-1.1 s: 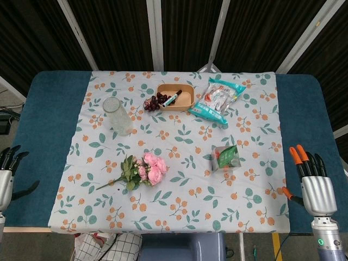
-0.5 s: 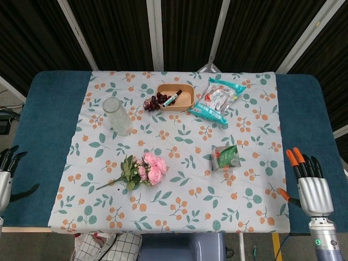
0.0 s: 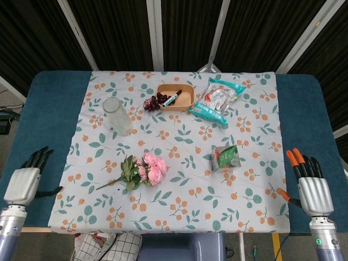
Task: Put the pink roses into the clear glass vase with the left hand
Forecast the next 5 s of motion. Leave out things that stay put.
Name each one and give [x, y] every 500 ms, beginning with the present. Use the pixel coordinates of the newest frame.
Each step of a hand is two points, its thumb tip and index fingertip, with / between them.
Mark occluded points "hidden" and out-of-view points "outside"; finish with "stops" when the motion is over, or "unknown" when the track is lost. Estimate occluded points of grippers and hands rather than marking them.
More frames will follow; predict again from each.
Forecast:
pink rose bouquet: [141, 171] [141, 171] [141, 171] [141, 171] [141, 170] [143, 168] [145, 163] [135, 140] [125, 109] [123, 89] [121, 79]
left robot hand: [62, 188]/[53, 150] [105, 184]/[101, 148] [136, 183]/[133, 146] [145, 184]/[141, 150] [147, 182]/[144, 151] [147, 175]/[148, 152] [147, 172]/[150, 147] [130, 150]/[136, 122] [114, 120]/[118, 89] [111, 102]/[114, 70] [110, 93]/[112, 61]
right robot hand: [281, 191]/[288, 151] [280, 191]/[286, 152] [282, 192]/[288, 152] [284, 192]/[290, 151] [285, 191]/[292, 150] [286, 190]/[295, 149] [286, 189]/[296, 148] [286, 188]/[296, 148] [286, 186]/[296, 147] [287, 185]/[299, 146] [290, 185]/[302, 145]

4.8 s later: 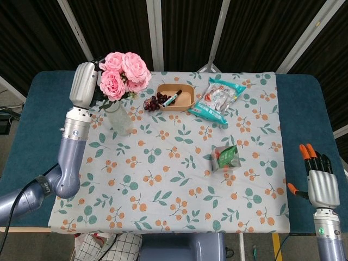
pink rose bouquet: [122, 79] [121, 78] [126, 76] [129, 77] [123, 79] [124, 88] [119, 96] [114, 98] [106, 102] [100, 105] [100, 105]
left robot hand: [110, 94]/[113, 61] [110, 92]/[112, 62] [115, 90]/[117, 60] [119, 91]/[121, 60] [113, 94]/[114, 64] [114, 101]/[115, 69] [109, 111]/[116, 73] [107, 113]/[112, 72] [94, 118]/[92, 75] [75, 129]/[65, 87] [57, 157]/[45, 118]

